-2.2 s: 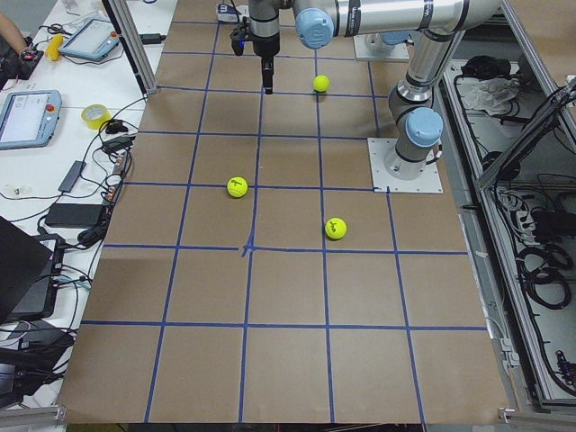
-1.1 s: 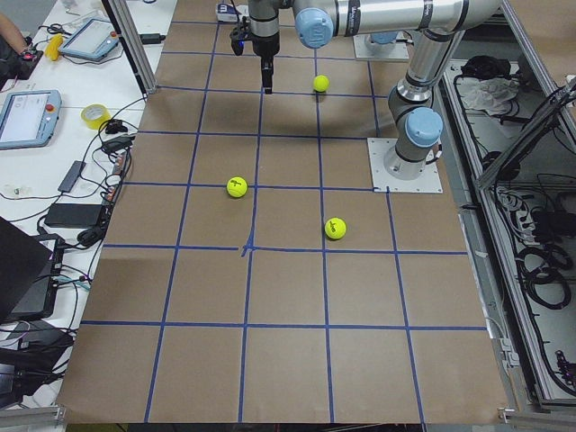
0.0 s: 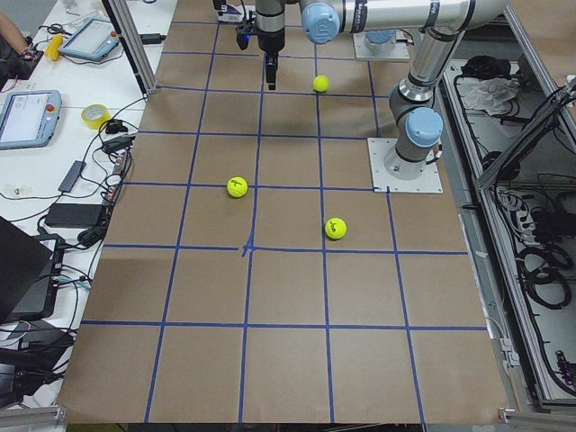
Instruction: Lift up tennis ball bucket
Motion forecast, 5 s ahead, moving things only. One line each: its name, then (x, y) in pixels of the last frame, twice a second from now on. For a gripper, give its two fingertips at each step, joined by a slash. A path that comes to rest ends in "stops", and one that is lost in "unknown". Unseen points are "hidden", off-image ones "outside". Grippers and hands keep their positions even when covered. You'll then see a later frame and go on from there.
clear tennis ball can with white label: (235, 13) (236, 12) (237, 12) (240, 23) (242, 39) (245, 54) (250, 70) (255, 86) (257, 95) stops
left gripper: (221, 13)/(224, 4) (222, 15)/(226, 6) (223, 18)/(227, 9) (226, 28)/(235, 22) (229, 40)/(244, 39) (233, 53)/(253, 56) (234, 66)/(258, 68) (235, 80)/(262, 80) (234, 62)/(261, 61) (231, 23)/(256, 22) outside
right gripper: (272, 90)/(272, 84) (274, 90)/(274, 84) (276, 91)/(276, 84) (275, 89)/(275, 83) (273, 87)/(273, 81) (271, 85)/(271, 78) (272, 87)/(272, 80) (274, 89)/(274, 83) (274, 92)/(274, 86) (269, 99)/(272, 93) (259, 106)/(268, 101)

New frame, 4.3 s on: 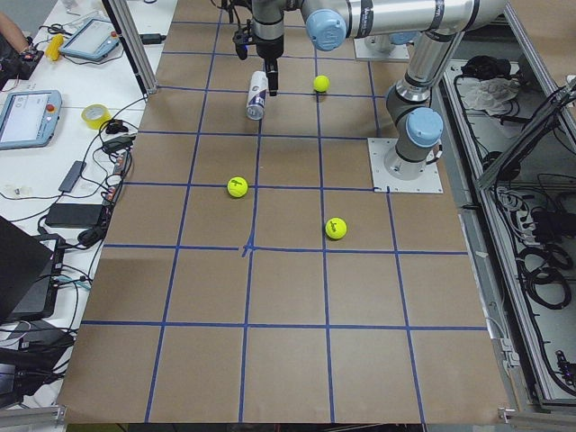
clear tennis ball can with white label: (257, 95) (257, 95) (257, 95) (257, 95) (257, 95) (257, 94) (255, 93) (239, 94) (224, 96) (210, 97) (215, 96)
right gripper: (273, 96)/(273, 90) (262, 104)/(269, 99) (252, 111)/(266, 107) (248, 115)/(264, 112) (250, 116)/(262, 113) (251, 114)/(261, 112) (249, 111)/(258, 108) (234, 100)/(240, 97) (220, 89)/(223, 85) (205, 78)/(206, 74) (212, 77)/(213, 72)

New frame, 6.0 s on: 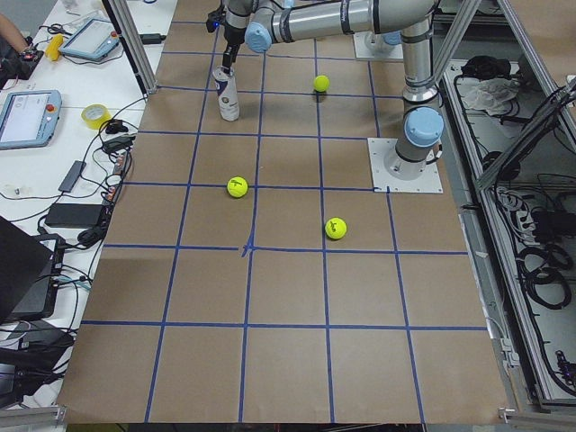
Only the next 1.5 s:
right gripper: (226, 74)/(226, 69) (231, 62)/(231, 56) (247, 75)/(247, 69) (261, 88)/(261, 82)

